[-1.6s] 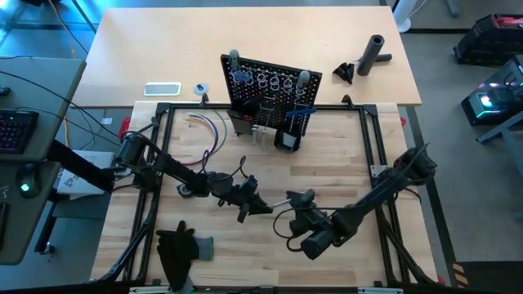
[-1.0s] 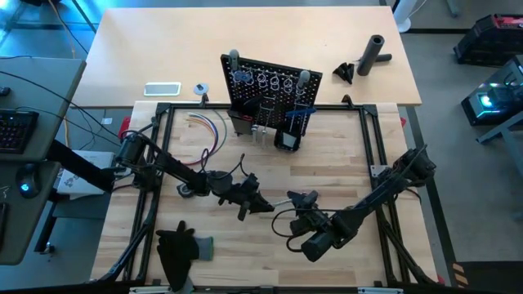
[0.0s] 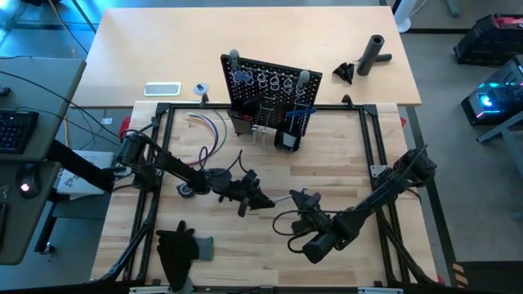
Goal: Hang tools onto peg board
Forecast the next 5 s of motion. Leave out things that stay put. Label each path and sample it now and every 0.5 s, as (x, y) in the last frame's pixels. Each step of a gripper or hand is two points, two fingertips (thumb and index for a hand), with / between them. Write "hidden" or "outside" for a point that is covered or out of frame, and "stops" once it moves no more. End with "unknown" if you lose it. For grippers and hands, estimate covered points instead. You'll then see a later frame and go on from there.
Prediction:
silver wrench: (283, 198) (285, 200) (287, 203) (288, 204) hidden hidden (282, 142) (280, 143) hidden hidden hidden
robot's left gripper: (275, 206)/(275, 207) (274, 209)/(271, 213) (270, 214)/(268, 220) (262, 214)/(261, 221) (258, 214)/(257, 221) stops
robot's right gripper: (290, 191)/(290, 190) (290, 191)/(290, 190) (297, 186)/(298, 186) (282, 184)/(282, 183) (272, 158)/(272, 157) (277, 156)/(277, 156) (293, 148)/(293, 148) (287, 155)/(287, 155) (273, 153)/(274, 152) (269, 154)/(270, 154) (269, 152)/(269, 152)

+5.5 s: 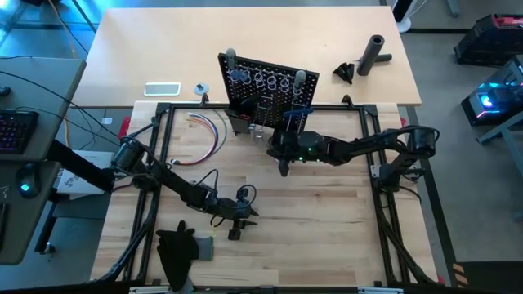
robot's left gripper: (258, 216)/(257, 224) (257, 217)/(256, 224) (257, 217)/(256, 224) (257, 217)/(256, 224) (257, 216)/(256, 224) (257, 217)/(256, 224) (257, 217)/(256, 225) (255, 219)/(254, 227) (242, 214)/(241, 222) (206, 187)/(207, 194) (198, 178)/(199, 185)
robot's right gripper: (267, 152)/(267, 152) (266, 151)/(266, 150) (266, 152)/(266, 152) (268, 148)/(269, 147) (270, 145)/(270, 144) (270, 145)/(271, 143) (268, 159)/(271, 155) (270, 184)/(271, 179) (275, 200)/(275, 195) (277, 204)/(277, 198) (277, 204)/(277, 199)

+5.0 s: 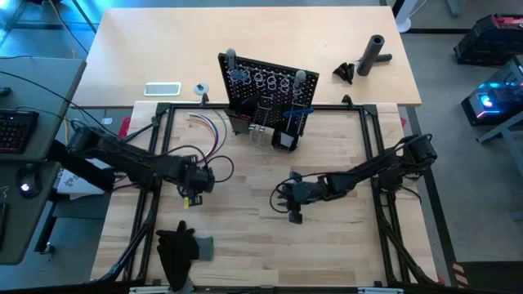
black and gray tape measure: (186, 190) (186, 190) (186, 190) (208, 185) (249, 180) (268, 172) (284, 163) (281, 149) (280, 143) stops
robot's left gripper: (198, 178)/(199, 185) (195, 176)/(197, 183) (195, 184)/(196, 185) (218, 186)/(218, 186) (255, 177)/(255, 177) (275, 164)/(275, 164) (290, 153)/(290, 153) (286, 144)/(286, 144) (282, 136)/(282, 136) (279, 131)/(279, 131) (282, 134)/(282, 134)
robot's right gripper: (277, 204)/(277, 199) (279, 209)/(279, 203) (279, 210)/(279, 204) (283, 203)/(284, 197) (293, 195)/(295, 190) (306, 189)/(308, 184) stops

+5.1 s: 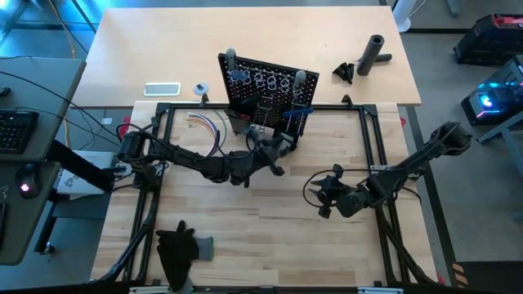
black and gray tape measure: (284, 143) (287, 142) (289, 143) (291, 143) (289, 142) (288, 141) (289, 141) (290, 143) (291, 145) stops
robot's left gripper: (283, 136)/(283, 136) (286, 136)/(286, 136) (293, 138)/(293, 138) (292, 136)/(292, 136) (291, 135)/(291, 135) (289, 133)/(289, 133) (288, 130)/(288, 130) (290, 130)/(290, 130) (291, 134)/(293, 137) (292, 137)/(297, 148) (288, 143)/(293, 155)

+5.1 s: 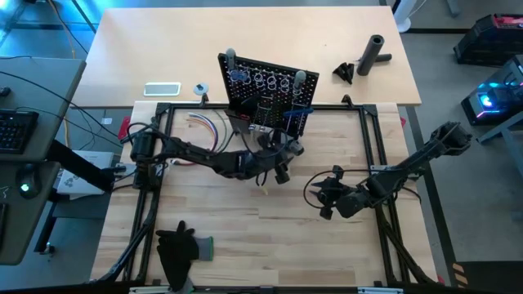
robot's left gripper: (287, 145)/(293, 156) (278, 145)/(283, 157) (254, 149)/(259, 161) (225, 149)/(230, 161) (217, 149)/(222, 159) (218, 151)/(220, 162) (212, 151)/(214, 162) (206, 151)/(209, 162) stops
robot's right gripper: (309, 191)/(311, 185) (309, 190)/(311, 184) (326, 171)/(328, 164) (340, 163)/(341, 156) (341, 151)/(343, 145) (337, 146)/(339, 140) (335, 147)/(336, 142) (332, 142)/(335, 137) (331, 145)/(333, 141) stops

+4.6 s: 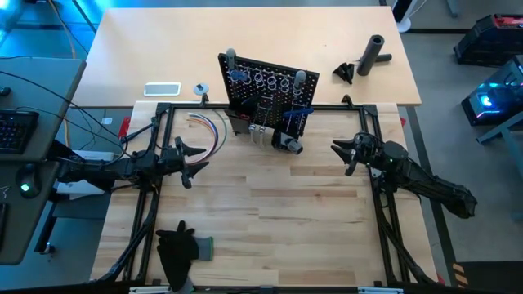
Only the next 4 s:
human hand: outside outside outside outside outside (0, 207)/(6, 189) (2, 202)/(9, 184) (6, 194)/(14, 176) (10, 185)/(19, 167)

